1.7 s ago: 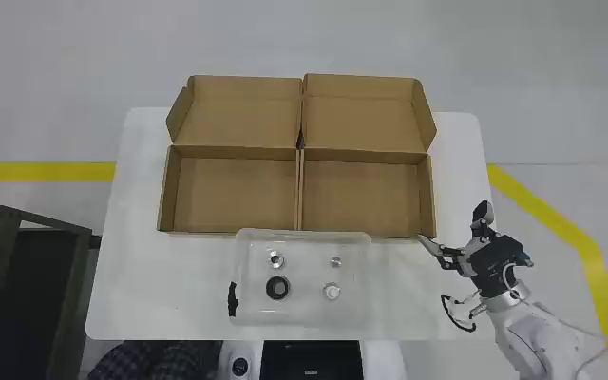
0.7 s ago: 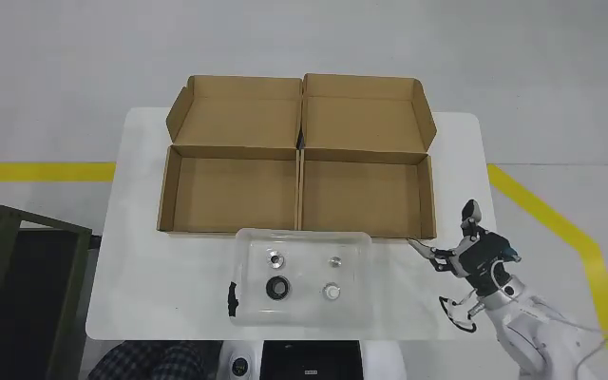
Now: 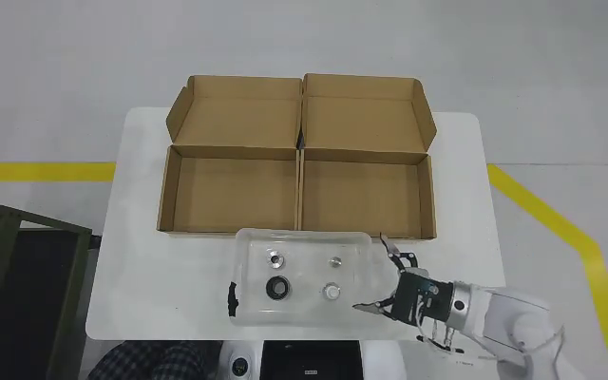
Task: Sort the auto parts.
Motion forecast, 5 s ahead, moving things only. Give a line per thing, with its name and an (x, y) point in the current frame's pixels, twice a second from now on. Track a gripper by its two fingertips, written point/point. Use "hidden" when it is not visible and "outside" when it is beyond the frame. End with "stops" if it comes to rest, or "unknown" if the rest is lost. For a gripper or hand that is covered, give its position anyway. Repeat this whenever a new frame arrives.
white plastic bottle: (332, 291) (332, 291) (332, 291) (332, 291) (332, 291) (330, 287) (330, 259) (335, 223) (343, 190) (339, 185) (328, 179)
robot's right gripper: (353, 310)/(375, 237) (337, 320)/(349, 248) (332, 317)/(341, 248) (326, 314)/(330, 261) (323, 310)/(324, 274) (319, 300)/(320, 281) (315, 274)/(319, 253) (326, 219)/(333, 201) (338, 192)/(344, 177) (331, 188)/(341, 173) (321, 179)/(333, 166)

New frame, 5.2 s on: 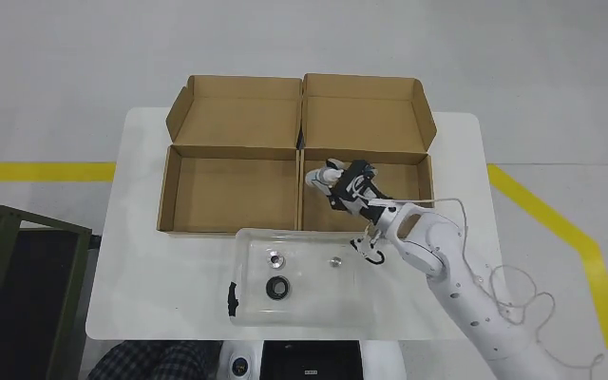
white plastic bottle: (324, 177) (325, 171) (326, 164) stops
small silver-capped vial: (335, 262) (335, 262) (335, 262) (335, 262) (335, 262) (335, 262) (335, 262) (335, 262) (335, 262) (329, 263) (320, 264)
robot's right gripper: (313, 180)/(323, 167) (315, 168)/(325, 157) (308, 178)/(334, 149) (305, 191)/(343, 142) (305, 251)/(332, 187) (314, 296)/(330, 228) (323, 300)/(336, 236) (325, 294)/(335, 244) (327, 279)/(333, 249) (329, 270)/(333, 250) (322, 266)/(323, 259)

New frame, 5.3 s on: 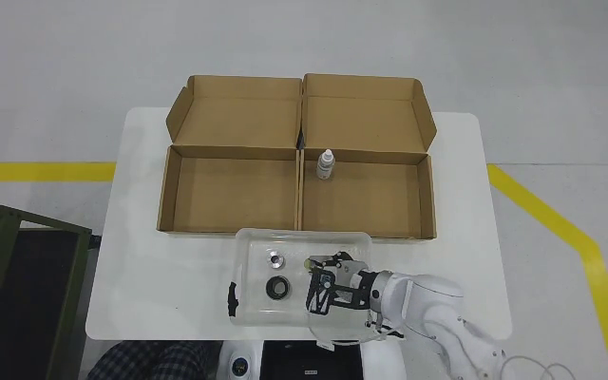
small silver-capped vial: (315, 264) (312, 251) (324, 230) (327, 227) (329, 215) (331, 203) hidden hidden hidden hidden (333, 192)
robot's right gripper: (310, 268)/(312, 261) (307, 254)/(311, 246) (323, 234)/(326, 226) (326, 230)/(329, 222) (324, 227)/(327, 220) (329, 207)/(333, 200) (330, 198)/(333, 192) (333, 196)/(335, 190) (324, 205)/(332, 180) (315, 210)/(327, 176) (293, 249)/(301, 213)

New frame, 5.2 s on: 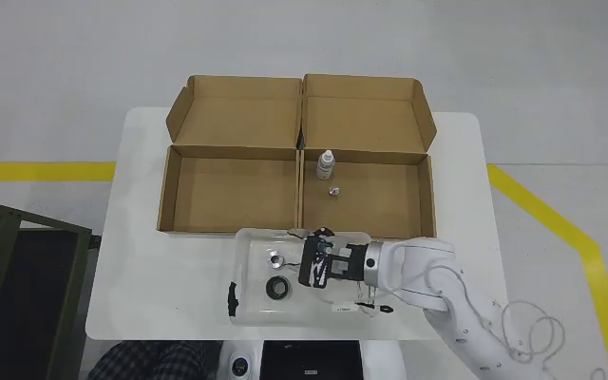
silver metal cylinder: (275, 260) (275, 260) (275, 260) (275, 260) hidden hidden (263, 257) (283, 230) (309, 209) (317, 204) (314, 204)
robot's right gripper: (284, 267)/(291, 231) (280, 275)/(285, 242) (277, 271)/(281, 240) (274, 273)/(277, 243) (270, 275)/(272, 247) (269, 270)/(270, 252) (256, 271)/(258, 250) (270, 243)/(276, 219) (303, 219)/(311, 194) (307, 215)/(315, 191) (307, 215)/(315, 191)

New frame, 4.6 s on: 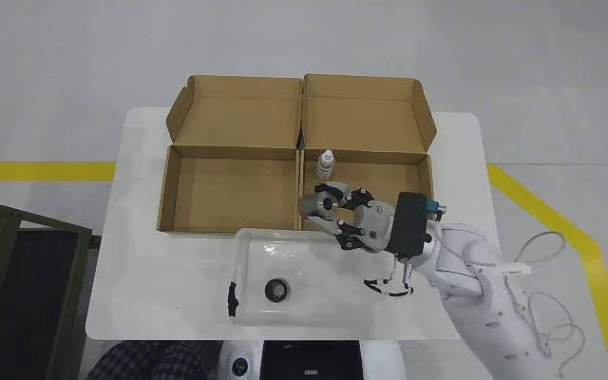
silver metal cylinder: (317, 204) (313, 204) (295, 197) (276, 181) (266, 167) hidden hidden hidden hidden (271, 179) (271, 179)
robot's right gripper: (307, 215)/(315, 191) (306, 214)/(314, 190) (283, 206)/(291, 186) (262, 191)/(270, 173) (257, 174)/(265, 159) (258, 176)/(266, 162) (260, 181)/(267, 167) (256, 186)/(268, 162) (245, 190)/(258, 159) (251, 233)/(262, 183) (270, 279)/(277, 223)

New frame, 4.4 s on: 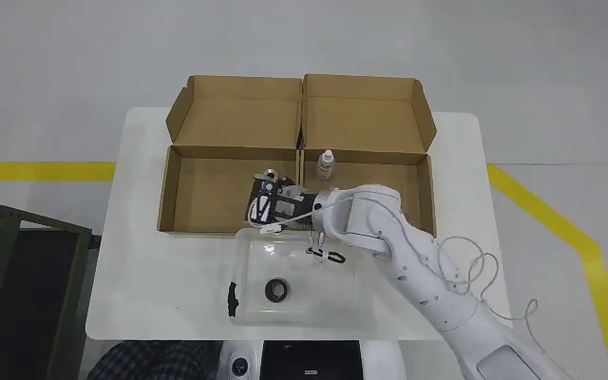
black cylindrical sleeve: (276, 291) (276, 291) (276, 291) (276, 291) (276, 290) (274, 287) (272, 276) (274, 257) (288, 230) (306, 216) (299, 212)
robot's right gripper: (247, 225)/(259, 177) (266, 270)/(274, 214) (275, 306)/(278, 250) (275, 313)/(276, 262) (273, 317)/(272, 268) (269, 305)/(268, 277) (265, 292)/(265, 263) (266, 274)/(268, 242) (280, 247)/(285, 213) (297, 232)/(305, 198) (298, 232)/(307, 198)

